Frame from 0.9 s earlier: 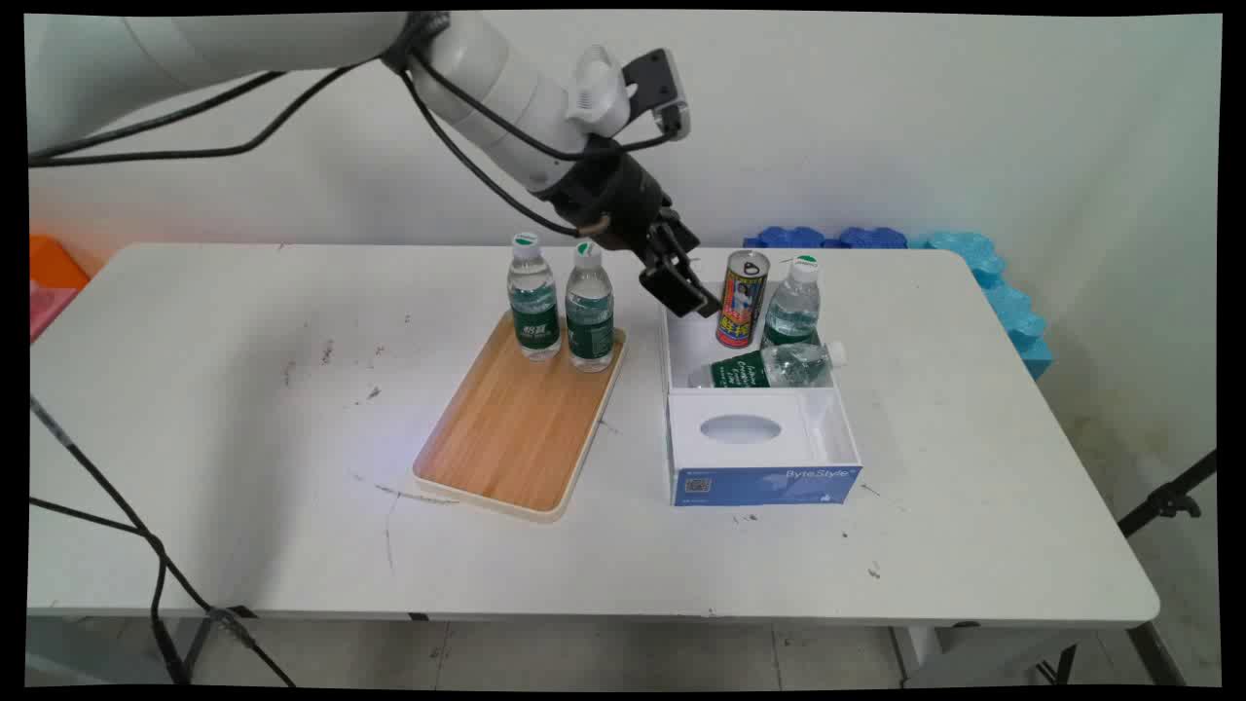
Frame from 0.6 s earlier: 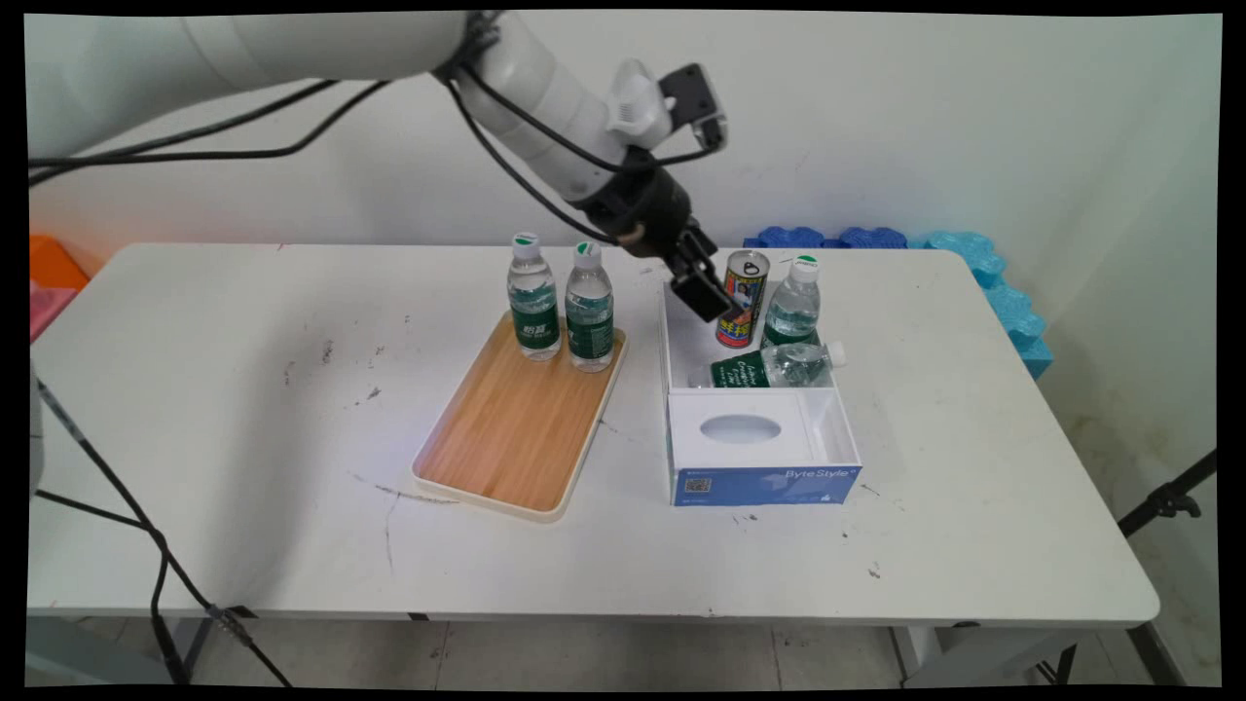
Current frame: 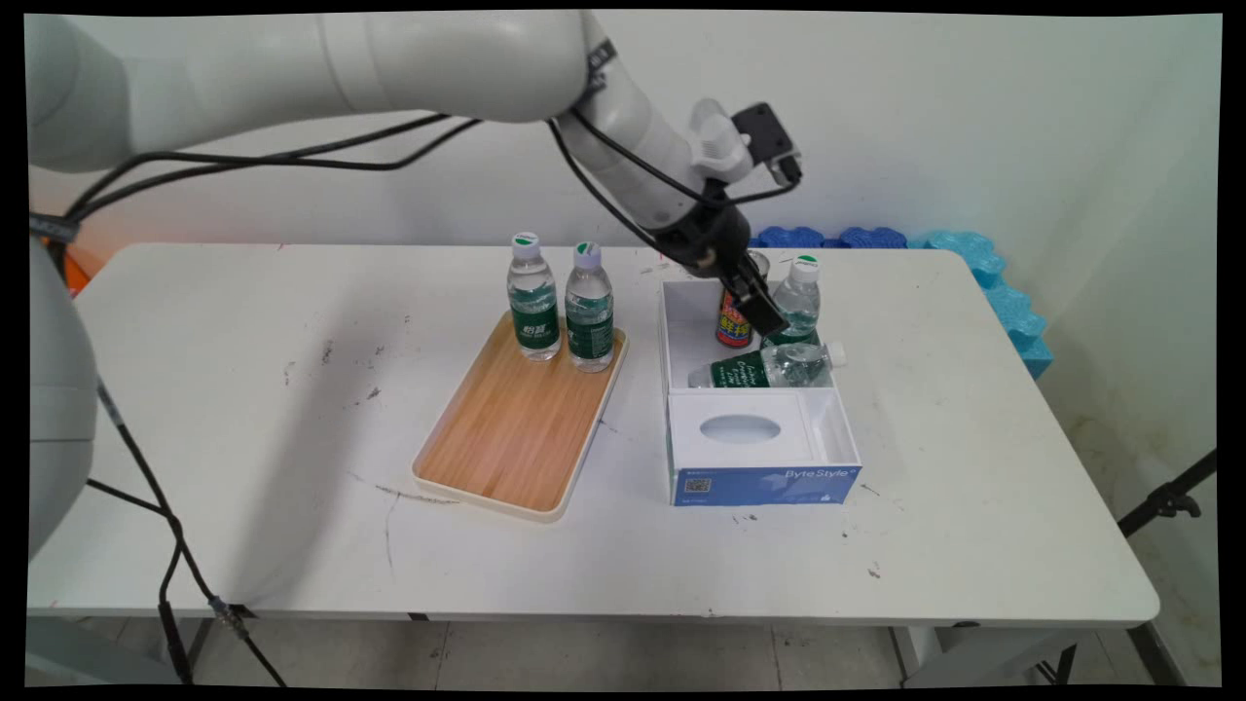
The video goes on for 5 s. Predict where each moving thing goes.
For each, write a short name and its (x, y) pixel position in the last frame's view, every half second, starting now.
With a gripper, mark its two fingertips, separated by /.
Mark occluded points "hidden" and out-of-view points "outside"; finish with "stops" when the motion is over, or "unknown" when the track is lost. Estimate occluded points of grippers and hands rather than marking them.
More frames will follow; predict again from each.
clear water bottle with green label: (792, 313) (792, 313) (792, 313) (794, 313) (797, 311) (791, 301) (771, 280) (751, 260) (680, 260) (585, 278) (523, 306)
black robot gripper: (777, 331)/(783, 317) (797, 341)/(799, 317) (810, 345)/(804, 315) (815, 342)/(808, 313) (815, 333)/(809, 309) (810, 320)/(804, 296) (786, 297)/(785, 275) (761, 274)/(766, 253) (680, 272)/(694, 251) (577, 294)/(599, 273) (512, 325)/(536, 302)

